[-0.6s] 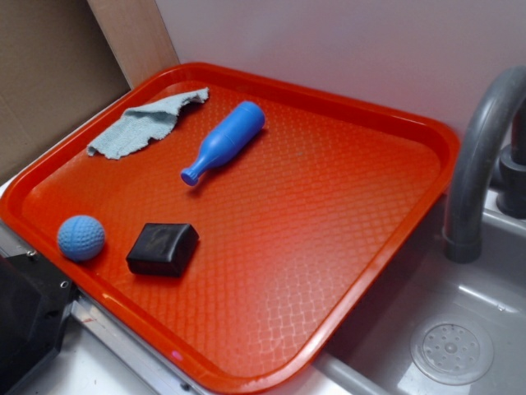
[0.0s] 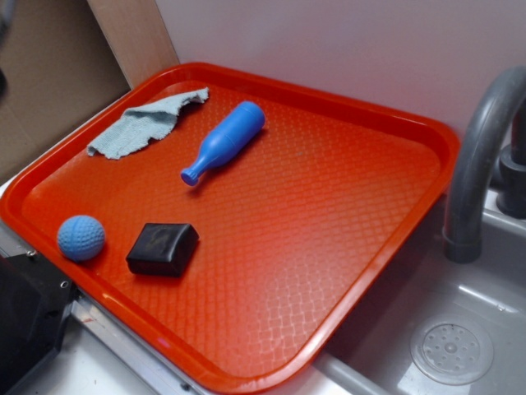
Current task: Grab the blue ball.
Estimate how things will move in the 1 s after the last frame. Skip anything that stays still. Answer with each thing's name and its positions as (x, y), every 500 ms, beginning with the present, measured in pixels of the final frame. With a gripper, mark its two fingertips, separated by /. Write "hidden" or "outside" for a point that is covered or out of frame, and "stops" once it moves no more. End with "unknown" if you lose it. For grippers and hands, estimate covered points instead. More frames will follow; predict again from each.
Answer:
blue ball: (81, 238) (88, 240) (99, 243)
robot's right gripper: outside (41, 185)/(66, 216) (102, 224)/(122, 254)

